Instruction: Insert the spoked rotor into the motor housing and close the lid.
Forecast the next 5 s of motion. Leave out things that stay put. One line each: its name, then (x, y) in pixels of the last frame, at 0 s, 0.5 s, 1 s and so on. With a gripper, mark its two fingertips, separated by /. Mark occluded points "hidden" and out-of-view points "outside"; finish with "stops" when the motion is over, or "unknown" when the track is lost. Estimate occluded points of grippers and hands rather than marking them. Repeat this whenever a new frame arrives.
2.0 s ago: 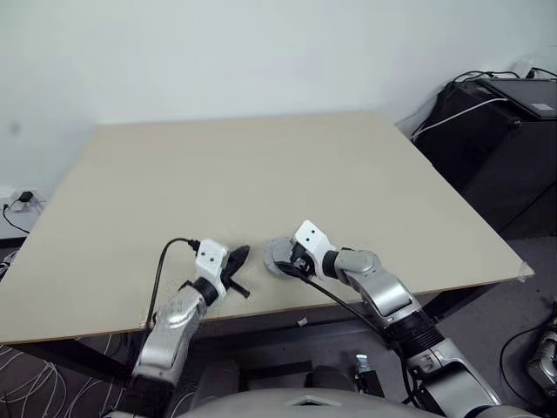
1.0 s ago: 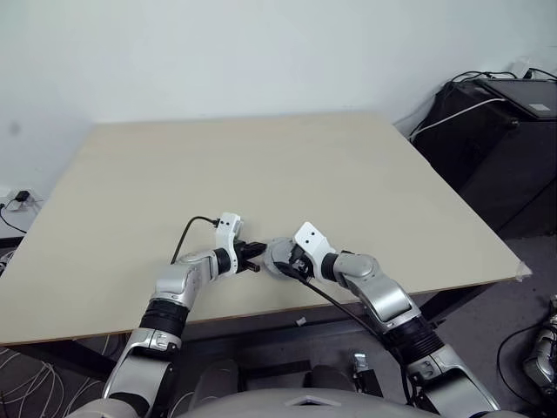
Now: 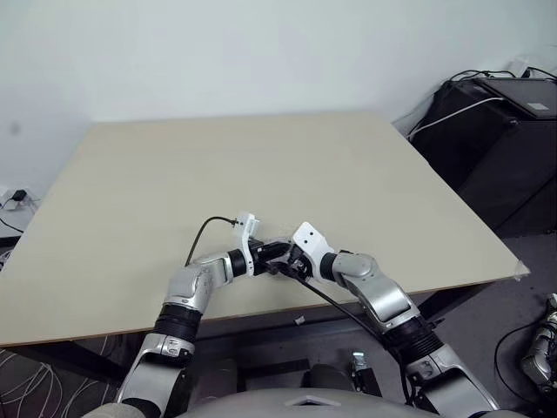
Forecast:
left gripper: (291, 245)/(278, 270) (284, 241)/(275, 267) (279, 239)/(272, 265) (274, 243)/(268, 267) (276, 246)/(269, 270) (278, 246)/(270, 271) (277, 246)/(270, 271) (277, 246)/(269, 271) (272, 245)/(265, 270) (265, 243)/(259, 268) (264, 243)/(259, 268)
right gripper: (272, 263)/(292, 245) (272, 263)/(292, 245) (272, 263)/(292, 245) (272, 262)/(292, 244) (281, 259)/(305, 244) (313, 255)/(341, 252) (303, 252)/(318, 259) (291, 251)/(298, 266) (284, 246)/(294, 264) (286, 240)/(292, 255) (286, 253)/(293, 264)

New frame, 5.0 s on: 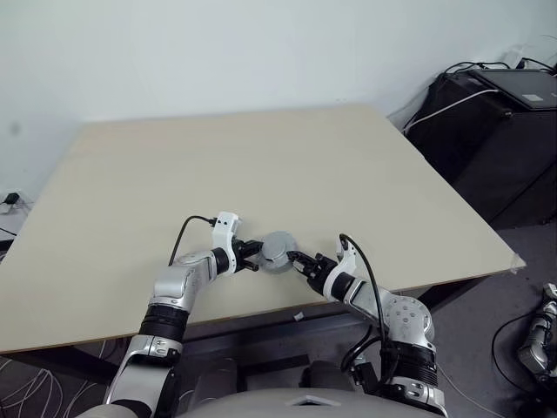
gray round lid: (277, 249) (277, 251) (280, 253) (282, 251) (282, 247) (284, 246) (282, 238) (269, 233) (252, 246) (250, 250) (248, 249)
gray motor housing: (278, 253) (278, 255) (280, 258) (282, 256) (282, 253) (284, 251) (282, 243) (269, 239) (252, 252) (250, 256) (248, 254)
left gripper: (264, 243)/(259, 268) (263, 244)/(258, 269) (266, 245)/(260, 271) (269, 246)/(262, 272) (267, 247)/(261, 273) (257, 239)/(250, 266) (240, 237)/(233, 260) (239, 249)/(235, 265) (245, 241)/(241, 263) (246, 244)/(244, 260) (242, 241)/(240, 257)
right gripper: (286, 253)/(293, 264) (285, 255)/(292, 266) (272, 265)/(280, 275) (272, 258)/(281, 269) (280, 251)/(288, 263) (282, 249)/(289, 262) (282, 241)/(289, 254) (272, 237)/(280, 251) (256, 250)/(267, 264) (255, 254)/(266, 269) (252, 252)/(264, 268)

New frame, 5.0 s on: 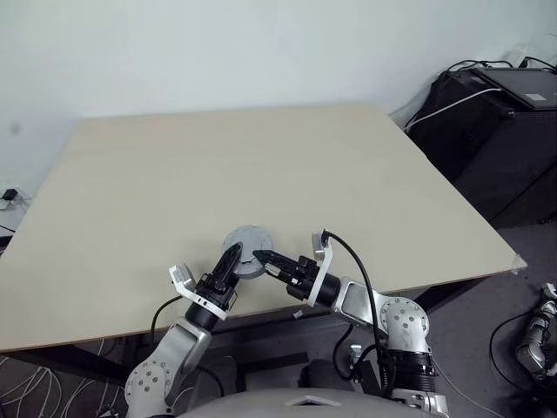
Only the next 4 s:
gray round lid: (248, 249) (229, 239) (191, 219) (198, 208) (202, 210) (201, 214) (199, 219) stops
gray motor housing: (248, 254) (229, 244) (192, 224) (199, 213) (203, 214) (202, 219) (199, 224) stops
left gripper: (242, 241)/(240, 257) (222, 233)/(221, 247) (184, 215)/(185, 228) (194, 202)/(194, 216) (199, 202)/(198, 218) (198, 220)/(204, 233) (191, 253)/(211, 252) (192, 256)/(223, 259) (191, 238)/(228, 248)
right gripper: (252, 252)/(264, 268) (272, 251)/(284, 265) (292, 259)/(319, 242) (295, 273)/(323, 249) (296, 275)/(322, 252) (293, 277)/(319, 253) (290, 278)/(316, 255) (295, 272)/(323, 252) (305, 263)/(336, 246)

